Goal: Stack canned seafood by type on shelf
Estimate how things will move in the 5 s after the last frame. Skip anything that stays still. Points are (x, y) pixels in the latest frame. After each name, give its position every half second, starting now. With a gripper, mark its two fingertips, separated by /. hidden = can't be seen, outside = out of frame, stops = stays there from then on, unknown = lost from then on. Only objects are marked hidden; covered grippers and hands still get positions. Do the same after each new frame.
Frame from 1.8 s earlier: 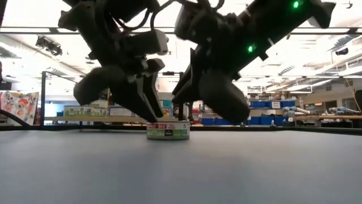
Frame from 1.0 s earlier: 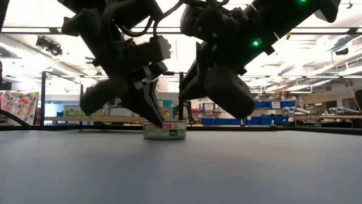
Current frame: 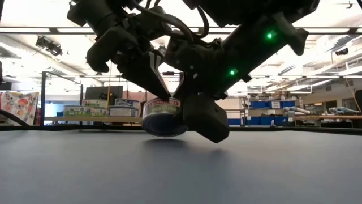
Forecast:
green and white tuna can: (165, 117) (164, 110) (164, 103) (162, 95) (153, 88) (123, 88) hidden hidden (75, 98) (61, 107) (50, 116)
robot's left gripper: (168, 98)/(168, 98) (166, 96)/(162, 97) (162, 81)/(152, 91) (161, 78)/(154, 86) (152, 78)/(148, 86) (117, 79)/(114, 87) (86, 80)/(84, 89) (83, 93)/(82, 101) (83, 96)/(81, 107) (87, 94)/(84, 106) (86, 100)/(85, 100)
robot's right gripper: (169, 124)/(172, 102) (170, 117)/(172, 106) (168, 105)/(170, 95) (163, 93)/(166, 84) (167, 88)/(173, 75) (179, 85)/(187, 68) (184, 93)/(184, 92) (187, 98)/(187, 98) stops

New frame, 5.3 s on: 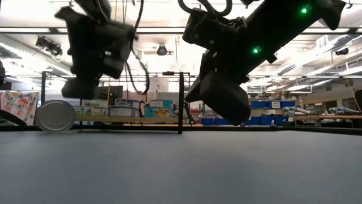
green and white tuna can: (55, 116) (59, 116) (58, 116) (57, 116) (57, 116) (57, 116) (62, 111) (68, 105) (117, 86) (113, 74) (99, 67)
robot's left gripper: (91, 99)/(90, 99) (79, 84)/(76, 90) (67, 84)/(66, 88) (68, 89)/(65, 93) (62, 96)/(59, 99) (60, 102)/(56, 105) (59, 107)/(55, 110) (63, 105)/(61, 103) (114, 84)/(116, 80) (95, 69)/(100, 64) (89, 73)/(95, 66)
robot's right gripper: (188, 99)/(188, 99) (188, 103)/(188, 102) (185, 110)/(185, 108) (183, 110)/(183, 109) (182, 112)/(182, 110) (182, 112)/(182, 110) (182, 112)/(182, 110) (184, 106)/(184, 103) (181, 98)/(182, 90) (181, 97)/(182, 90) (173, 94)/(175, 88)

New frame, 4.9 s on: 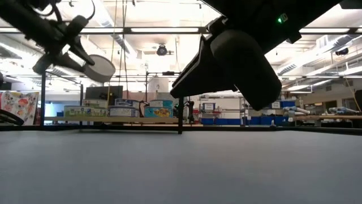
green and white tuna can: (99, 69) (97, 63) (76, 53) (94, 46) (113, 39) (121, 34) (124, 31) (126, 27) (128, 24) (131, 27) (134, 26)
robot's left gripper: (87, 70)/(93, 64) (86, 68)/(91, 60) (65, 56)/(70, 49) (79, 47)/(83, 38) (105, 49)/(106, 37) (114, 35)/(114, 22) (115, 31)/(115, 18) (115, 37)/(116, 24) (116, 34)/(116, 20) (120, 35)/(120, 21) (118, 35)/(118, 19)
robot's right gripper: (175, 94)/(176, 88) (171, 96)/(173, 91) (169, 100)/(171, 96) (158, 83)/(161, 76) (142, 47)/(144, 26) (144, 42)/(140, 18) (139, 29)/(137, 3) (138, 14)/outside (140, 34)/(137, 4) (140, 39)/(137, 11) (137, 31)/(136, 17)

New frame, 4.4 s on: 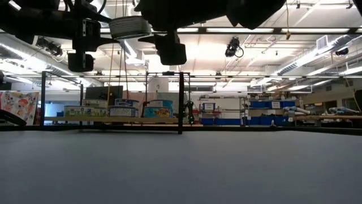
green and white tuna can: (130, 27) (133, 26) (136, 26) (139, 25) (126, 29) (120, 22) (120, 28) (112, 35) (91, 53) (79, 67) (78, 77)
robot's left gripper: (119, 37)/(119, 23) (119, 35)/(119, 21) (126, 27)/(114, 1) (125, 18)/(117, 16) (122, 12)/(112, 17) (129, 6)/(119, 17) (120, 15)/(113, 22) (118, 10)/(113, 15) (94, 41)/(91, 47) (83, 59)/(81, 66) (81, 70)/(80, 78)
robot's right gripper: (140, 39)/(137, 9) (137, 31)/(136, 16) (139, 29)/(141, 16) (143, 32)/(149, 23) (130, 34)/(136, 26) (127, 28)/(133, 22) (126, 31)/(132, 25) (126, 28)/(135, 20) (134, 38)/(148, 31) (133, 44)/(145, 38) (132, 44)/(144, 38)

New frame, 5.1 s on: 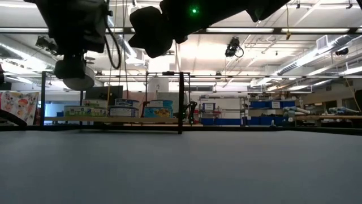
green and white tuna can: (79, 78) (78, 87) (78, 96) (80, 101) stops
robot's left gripper: (83, 70)/(83, 78) (85, 82)/(84, 89) (84, 90)/(82, 97) (84, 92)/(80, 103) (79, 89)/(73, 99) (98, 77)/(96, 80) (123, 37)/(123, 36) (131, 18)/(131, 18) (127, 29)/(127, 29) (131, 30)/(131, 30) (155, 7)/(155, 7)
robot's right gripper: (132, 44)/(144, 38) (131, 43)/(142, 38) (131, 43)/(142, 38) (130, 42)/(142, 37) (130, 42)/(141, 37) (139, 48)/(142, 47) (203, 60)/(203, 61) (354, 102)/(349, 103) outside outside outside

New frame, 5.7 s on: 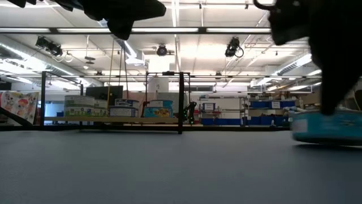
turquoise seafood can: (330, 127) (206, 108) (186, 103) (191, 112) (211, 122) (226, 130) (226, 130) (215, 130) (194, 124) (172, 117) (166, 114)
robot's left gripper: (164, 8)/(164, 8) outside outside (141, 5)/(140, 5) (141, 5)/(141, 5) (138, 15)/(138, 15) (135, 25)/(135, 24) (132, 30)/(132, 30) (116, 15)/(116, 15) (126, 63)/(121, 66) (147, 79)/(142, 96)
robot's right gripper: (334, 114)/(334, 114) (208, 77)/(208, 77) (187, 72)/(188, 72) (188, 79)/(188, 80) (195, 97)/(195, 98) (205, 105)/(206, 107) (214, 119)/(215, 117) (212, 130)/(213, 129) (185, 108)/(185, 108) (166, 91)/(166, 91) (164, 87)/(164, 87)

